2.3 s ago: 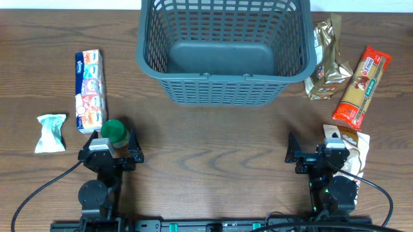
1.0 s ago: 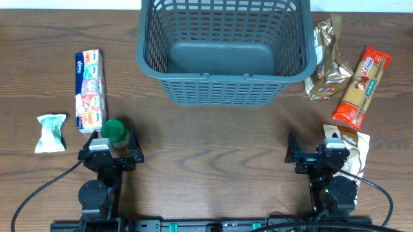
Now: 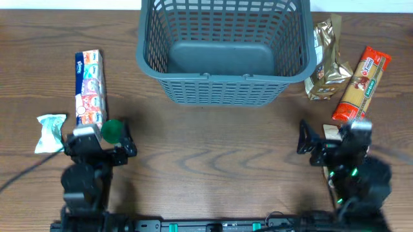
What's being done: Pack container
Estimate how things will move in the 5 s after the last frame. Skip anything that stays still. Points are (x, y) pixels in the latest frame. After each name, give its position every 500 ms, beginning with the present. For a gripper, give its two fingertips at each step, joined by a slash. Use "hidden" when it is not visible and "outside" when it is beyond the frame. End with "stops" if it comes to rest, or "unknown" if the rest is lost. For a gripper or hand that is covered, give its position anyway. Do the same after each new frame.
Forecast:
gold foil bag: (328, 59) (328, 59) (328, 59) (328, 59) (328, 60) (328, 61) (328, 62) (327, 62) (327, 62) (346, 49) (354, 34)
robot's left gripper: (89, 123)/(125, 121) (93, 112)/(128, 109) stops
robot's right gripper: (306, 120)/(343, 124) (329, 97)/(373, 106) (356, 47)/(398, 55) (342, 32)/(378, 34) (316, 48)/(345, 47) (306, 58)/(333, 57) (304, 62)/(330, 61) (308, 62)/(324, 62) (308, 62)/(324, 62) (319, 51)/(335, 54) (364, 2)/(387, 3)

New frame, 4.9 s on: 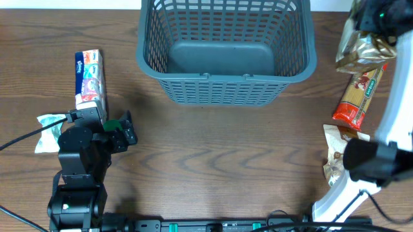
gold foil bag: (364, 36) (313, 27) (262, 43) (231, 56) stops
robot's right gripper: (361, 13)/(382, 16) outside (223, 31)/(229, 16) (219, 69)/(225, 50) outside outside (380, 73)/(407, 95) (355, 85)/(379, 104) (351, 82)/(375, 99) (352, 87)/(370, 99) (360, 90)/(360, 90)

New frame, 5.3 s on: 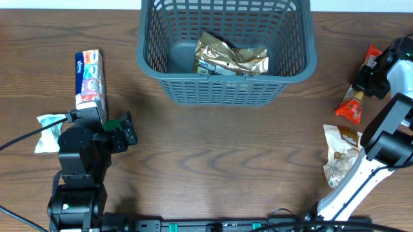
red spaghetti packet: (361, 84) (354, 82) (363, 71) (358, 43) (278, 29) (230, 25) (231, 40) (232, 52) stops
robot's right gripper: (358, 89)/(359, 89) (352, 86)/(353, 87) (359, 77)/(360, 77) (354, 22)/(355, 22) (276, 35)/(277, 34) (243, 21)/(244, 20) (245, 47)/(245, 47) (236, 41)/(255, 13) (345, 8)/(393, 14) (379, 71)/outside (358, 120)/(393, 144)

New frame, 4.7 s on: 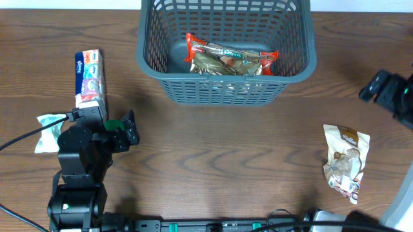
white and brown snack pouch: (346, 163) (346, 163) (346, 163) (345, 159) (344, 152) (343, 150) (353, 138) (374, 117) (347, 41) (271, 20) (232, 32)
robot's right gripper: (366, 96)/(404, 119) (351, 140)/(382, 163) (337, 148)/(366, 169) (331, 146)/(357, 165) (339, 141)/(353, 151) (347, 145)/(347, 145) (346, 148)/(346, 148) (380, 114)/(380, 114) (365, 19)/(365, 19) (264, 1)/(264, 1) (231, 40)/(231, 40)

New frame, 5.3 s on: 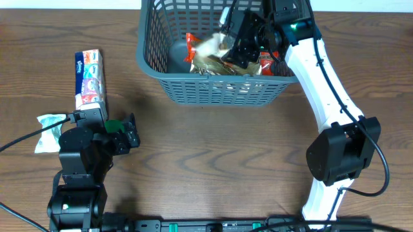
colourful tissue multipack: (90, 92) (90, 92) (90, 92) (90, 92) (90, 92) (90, 92) (90, 91) (87, 90) (87, 76) (116, 27) (216, 1)
robot's left gripper: (98, 116)/(133, 115) (96, 119)/(131, 117) (60, 103)/(100, 90) (51, 84)/(85, 75) (61, 86)/(92, 80) (70, 81)/(100, 80) (78, 89)/(106, 88) (89, 88)/(97, 88) (78, 75)/(87, 74) (130, 0)/(141, 10) outside/(215, 11)
robot's right gripper: (223, 57)/(236, 27) outside (362, 30)/(400, 44) (338, 53)/(369, 66) (338, 48)/(369, 61) (338, 46)/(370, 58) (339, 46)/(370, 58) (338, 47)/(370, 59) (337, 49)/(370, 60) (337, 50)/(370, 59) (336, 53)/(369, 62)

